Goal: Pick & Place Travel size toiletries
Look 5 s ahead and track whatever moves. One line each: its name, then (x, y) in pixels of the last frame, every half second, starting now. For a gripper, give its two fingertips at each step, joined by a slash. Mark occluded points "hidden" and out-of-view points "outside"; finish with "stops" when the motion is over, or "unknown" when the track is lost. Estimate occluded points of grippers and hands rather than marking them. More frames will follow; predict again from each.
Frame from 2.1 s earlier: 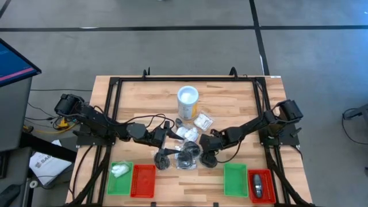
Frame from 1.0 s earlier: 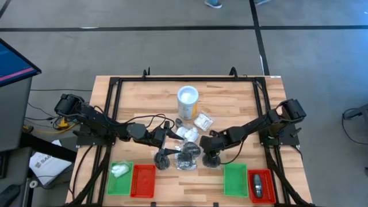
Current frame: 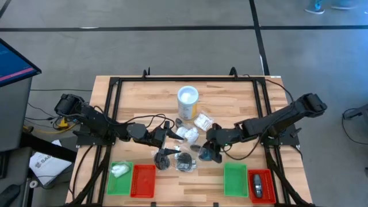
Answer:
bagged black round compact: (206, 154) (204, 147) (200, 142) (196, 135) (194, 131) (193, 128) (192, 125) (191, 121) (192, 123) (192, 124) (190, 135)
robot's left gripper: (184, 140)/(181, 152) (184, 140)/(181, 152) (184, 140)/(181, 152) (184, 136)/(183, 147) (184, 125)/(184, 136) (184, 119)/(185, 130) (183, 114)/(184, 125) (184, 114)/(184, 123) (184, 121)/(184, 121) (185, 122)/(185, 122) (185, 126)/(185, 126)
robot's right gripper: (202, 147)/(202, 147) (203, 139)/(203, 139) (200, 135)/(200, 135) (198, 128)/(198, 128) (196, 123)/(196, 123) (196, 117)/(196, 117) (195, 115)/(195, 115) (195, 114)/(195, 114) (195, 115)/(195, 115) (195, 116)/(195, 116) (195, 122)/(197, 115)

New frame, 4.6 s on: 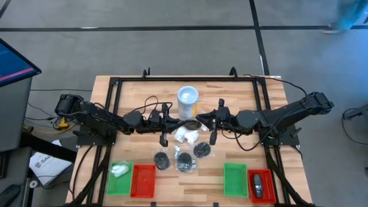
bagged black round compact: (193, 125) (189, 137) (185, 150) (175, 161) (160, 169) (151, 170) (147, 169) stops
robot's left gripper: (185, 123)/(185, 123) (185, 128)/(185, 128) (183, 145)/(183, 145) (172, 158)/(172, 158) (157, 167)/(157, 167) (146, 172)/(146, 172) (140, 171)/(140, 171) (141, 164)/(141, 164) (140, 164)/(140, 166) (140, 163)/(140, 167) (141, 159)/(141, 163)
robot's right gripper: (195, 118)/(196, 116) (195, 123)/(197, 115) (195, 129)/(198, 119) stops

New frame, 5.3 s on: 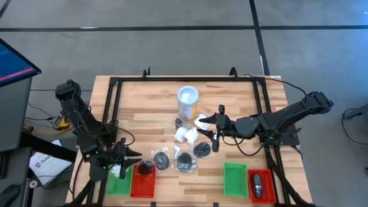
white toiletry in clear bag: (181, 134) (181, 134) (181, 134) (181, 134) (181, 134) (181, 134) (181, 134) (181, 134) (181, 134) (178, 138) (172, 146)
robot's left gripper: (142, 155)/(142, 159) (150, 145)/(151, 149) (157, 141)/(158, 144) (165, 137)/(166, 140) (172, 133)/(174, 138) (176, 130)/(180, 136) (177, 130)/(180, 134) (179, 132)/(179, 132) (178, 133)/(178, 133) (175, 136)/(175, 136) (168, 145)/(168, 145)

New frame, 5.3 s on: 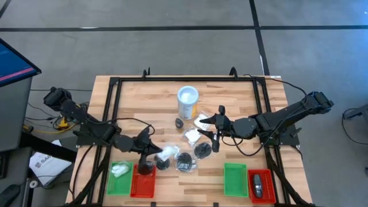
white toiletry in clear bag: (167, 152) (159, 164) (151, 172) (142, 179) (134, 180) (127, 180) (121, 180) (119, 178) (120, 175) (121, 177) (121, 180)
robot's left gripper: (163, 151)/(163, 151) (155, 162)/(155, 162) (147, 173)/(147, 173) (139, 178)/(139, 178) (131, 175)/(131, 175) (123, 176)/(123, 176) (118, 177)/(118, 177) (116, 175)/(116, 175) (118, 172)/(118, 172) (119, 171)/(119, 173) (121, 170)/(121, 173)

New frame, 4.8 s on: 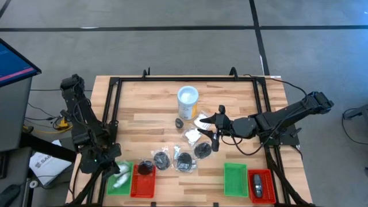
small dark oval case: (179, 123) (179, 123) (179, 123) (179, 123) (179, 123) (179, 123) (179, 123) (179, 123) (183, 124) (185, 125) (186, 126)
robot's left gripper: (119, 171)/(120, 173) (125, 167)/(125, 171) (138, 150)/(138, 154) (147, 131)/(148, 135) (160, 127)/(162, 131) (167, 120)/(170, 124) (173, 119)/(177, 125) (176, 118)/(180, 124) (182, 120)/(186, 125) (185, 120)/(189, 126) (185, 120)/(189, 126)

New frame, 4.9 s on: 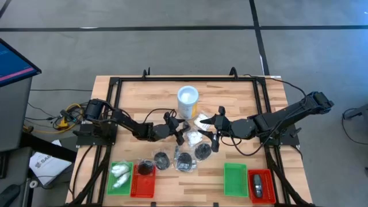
small dark oval case: (186, 126) (186, 126) (186, 125) (186, 125) (186, 124) (185, 123) (184, 122) (185, 120) stops
robot's left gripper: (185, 120)/(189, 126) (185, 119)/(190, 126) (186, 118)/(191, 125) (188, 118)/(192, 125) (188, 119)/(192, 125) (189, 120)/(193, 126) (187, 115)/(190, 121) (184, 111)/(187, 117) (188, 113)/(190, 119) (192, 115)/(195, 122) (192, 117)/(195, 123)
robot's right gripper: (197, 130)/(199, 122) (197, 130)/(199, 122) (197, 130)/(199, 122) (197, 130)/(199, 122) (197, 130)/(199, 122) (197, 130)/(199, 122) (197, 130)/(199, 122) (197, 130)/(199, 122) (193, 130)/(195, 122) (189, 132)/(191, 124) (189, 128)/(192, 120)

